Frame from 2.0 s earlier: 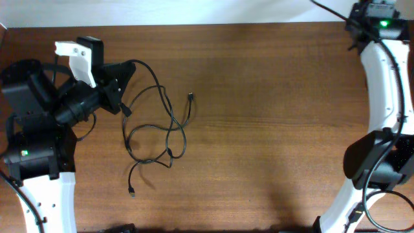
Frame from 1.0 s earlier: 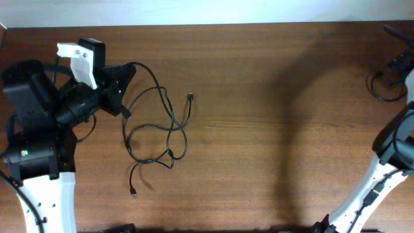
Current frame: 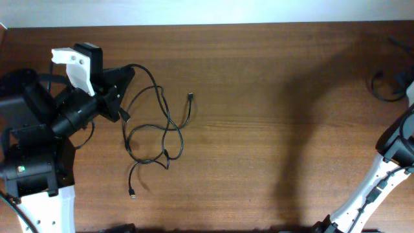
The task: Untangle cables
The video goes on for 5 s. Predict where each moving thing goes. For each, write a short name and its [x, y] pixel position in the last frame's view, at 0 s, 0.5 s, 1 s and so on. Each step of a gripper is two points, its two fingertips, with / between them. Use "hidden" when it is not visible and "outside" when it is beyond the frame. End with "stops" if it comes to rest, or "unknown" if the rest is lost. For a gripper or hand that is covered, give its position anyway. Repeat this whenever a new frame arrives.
thin black cable: [395, 89] [381, 48] [325, 32] [334, 36] [365, 49] [355, 58] stops
black cable with black plugs: [154, 120] [155, 122] [154, 123] [154, 123] [154, 123] [154, 123] [153, 124] [152, 122] [129, 91] [128, 74] [127, 71]
black cable with silver USB plug: [153, 139] [154, 140] [154, 140] [154, 140] [154, 140] [154, 141] [154, 142] [153, 140] [141, 123] [149, 107] [149, 107]
robot's left gripper: [132, 70]/[132, 70] [130, 74]/[130, 74] [126, 77]/[126, 77] [126, 77]/[126, 77] [124, 77]/[124, 77] [124, 77]/[124, 77] [121, 80]/[121, 80] [117, 75]/[117, 75] [85, 31]/[85, 31] [79, 8]/[79, 8] [76, 3]/[76, 3]
robot's right gripper: [412, 79]/outside [400, 59]/[400, 59] [343, 3]/[343, 3] [357, 5]/[357, 5] [375, 37]/[375, 37] [351, 44]/[378, 56] outside/[407, 10] [237, 53]/[268, 43] [177, 95]/[203, 73] [178, 93]/[204, 69] [169, 96]/[194, 69]

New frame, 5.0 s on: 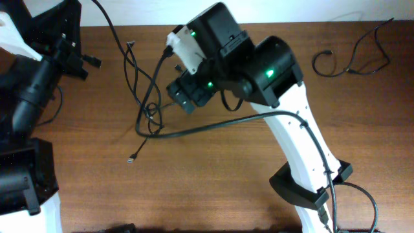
black cable with black plugs: [127, 71] [107, 58] [81, 58] [84, 52] [74, 52] [168, 61] [136, 76] [134, 99] [149, 104] [179, 103] [193, 102]
black cable with silver USB plug: [149, 107] [136, 97] [120, 94] [123, 97] [152, 78] [265, 65] [298, 58] [360, 49] [395, 57] hidden hidden
robot's left gripper: [76, 3]/[76, 3] outside outside outside [20, 14]/[20, 14] [70, 28]/[70, 28] [85, 49]/[85, 49] [94, 72]/[94, 72] [146, 58]/[146, 58] [174, 60]/[174, 60] [182, 58]/[182, 58]
robot's right gripper: [169, 96]/[194, 69] [141, 119]/[162, 90] [121, 134]/[141, 102] [125, 124]/[127, 122] [177, 55]/[177, 54] [313, 32]/[313, 32] outside outside outside outside outside

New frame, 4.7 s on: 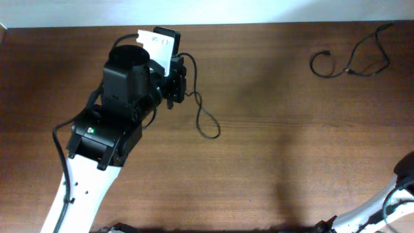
black cable with black plugs: [194, 100] [193, 103] [205, 92] [221, 77] [246, 72] [291, 108] [272, 124] stops
black cable with silver USB plug: hidden [400, 100] [401, 105] [403, 110] [405, 115] stops
robot's left gripper: [181, 59]/[181, 59] [182, 60]/[182, 60] [181, 63]/[181, 63] [182, 57]/[182, 57] [259, 26]/[259, 26] [277, 37]/[311, 54] [189, 9]/[241, 26] [157, 22]/[211, 35] [152, 26]/[206, 39] [151, 27]/[204, 42] [146, 32]/[199, 47]
robot's right gripper: outside outside outside outside [408, 7]/outside outside [344, 26]/[383, 36] [279, 104]/[298, 89] [269, 131]/[282, 117] [271, 116]/[286, 94] [273, 123]/[290, 103]

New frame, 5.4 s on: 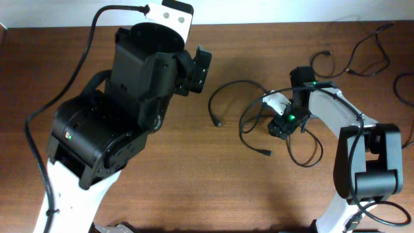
black cable with black plugs: [272, 124] [252, 131] [306, 70] [338, 82] [382, 107] [375, 118] [358, 125] [346, 129] [349, 128] [353, 128] [354, 128]
robot's left gripper: [146, 34]/[198, 49] [146, 36]/[197, 51] [148, 38]/[199, 54] [149, 41]/[199, 57] [151, 45]/[201, 62] [151, 44]/[201, 61] [151, 44]/[201, 61] [152, 44]/[201, 62] stops
robot's right gripper: [272, 134]/[283, 120] [268, 124]/[268, 124] [314, 45]/[314, 45] [363, 66]/[363, 66] outside [408, 98]/[409, 98] [375, 125]/[375, 125] [362, 131]/[365, 133] [358, 85]/[387, 96] [361, 57]/[396, 63] [351, 38]/[383, 45]

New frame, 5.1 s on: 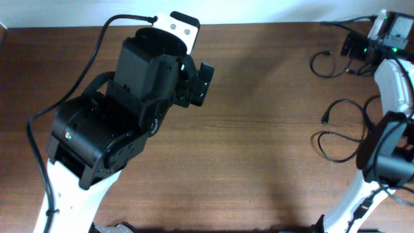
thin black cable: [354, 58] [354, 58] [354, 58] [353, 57] [341, 46] [343, 28] [356, 44] [369, 67] [369, 65] stops
robot's left gripper: [153, 47]/[202, 65] [153, 47]/[202, 65] [152, 52]/[200, 70] [153, 49]/[201, 68] [153, 49]/[201, 68] [152, 52]/[200, 70] [153, 49]/[202, 67] [153, 48]/[202, 66] [153, 50]/[201, 69] [152, 51]/[201, 69] [138, 47]/[188, 62]
robot's right gripper: [347, 43]/[378, 50] [355, 56]/[355, 56] [363, 5]/[394, 14] [339, 44]/[365, 55] [338, 25]/[338, 25] outside [377, 66]/[377, 66] [367, 72]/[367, 72] [345, 53]/[366, 68] [342, 30]/[370, 40] outside

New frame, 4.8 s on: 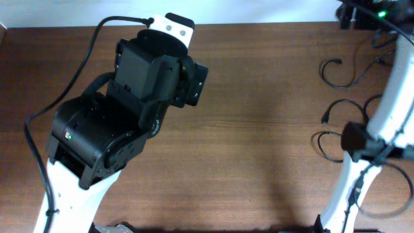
robot's left gripper: [144, 48]/[193, 65] [135, 46]/[185, 62] [133, 52]/[183, 68] [132, 54]/[182, 71] [129, 63]/[178, 81] [128, 66]/[176, 85] [128, 65]/[176, 83] [128, 67]/[175, 86] [132, 66]/[180, 85] [134, 67]/[181, 86] [138, 71]/[184, 91]
robot's right gripper: [343, 7]/[381, 7] outside [342, 19]/[389, 0] [352, 89]/[409, 84] [293, 140]/[329, 130] [284, 150]/[312, 152] [294, 156]/[321, 167] [295, 156]/[322, 167] [301, 147]/[328, 157] [304, 145]/[331, 154] [304, 145]/[331, 154]

